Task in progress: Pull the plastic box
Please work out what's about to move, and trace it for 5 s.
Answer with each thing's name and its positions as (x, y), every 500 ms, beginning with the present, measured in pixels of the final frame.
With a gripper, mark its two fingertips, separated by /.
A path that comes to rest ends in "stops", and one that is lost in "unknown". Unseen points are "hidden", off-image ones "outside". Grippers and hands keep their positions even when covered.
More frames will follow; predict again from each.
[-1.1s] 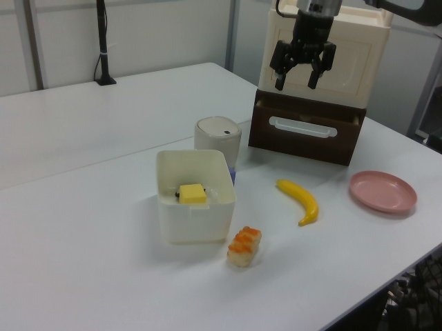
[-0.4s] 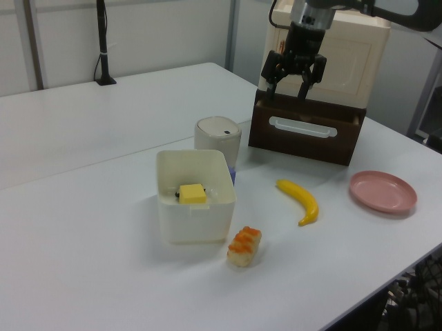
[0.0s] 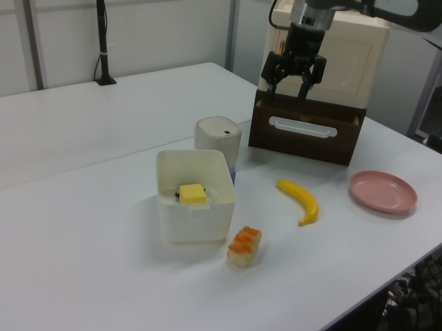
white plastic box: (195, 196) (195, 196) (195, 196) (195, 196) (195, 196) (195, 196) (195, 196) (195, 196) (195, 196) (200, 196) (211, 198)
yellow block: (193, 197) (193, 197) (193, 197) (193, 197) (193, 197) (193, 197) (193, 197) (193, 197) (193, 197) (196, 197) (207, 198)
gripper: (300, 100)/(270, 99) (275, 94)/(246, 93) (242, 106)/(231, 119) (222, 131)/(224, 147) (216, 145)/(223, 162) (214, 155)/(222, 172) (213, 161)/(220, 177) (210, 165)/(217, 184) (212, 169)/(219, 188) (223, 170)/(230, 188) (236, 169)/(244, 188)

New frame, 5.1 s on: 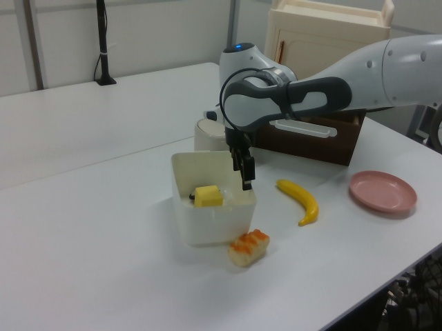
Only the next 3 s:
white plastic box: (213, 198) (221, 197) (228, 195) (232, 196) stops
yellow block: (209, 199) (217, 197) (223, 197) (227, 197) stops
gripper: (238, 170)/(246, 189) (245, 172)/(253, 190) (256, 168)/(264, 186) (258, 168)/(266, 186) (264, 138)/(254, 156) (297, 113)/(270, 119) (307, 107)/(277, 108)

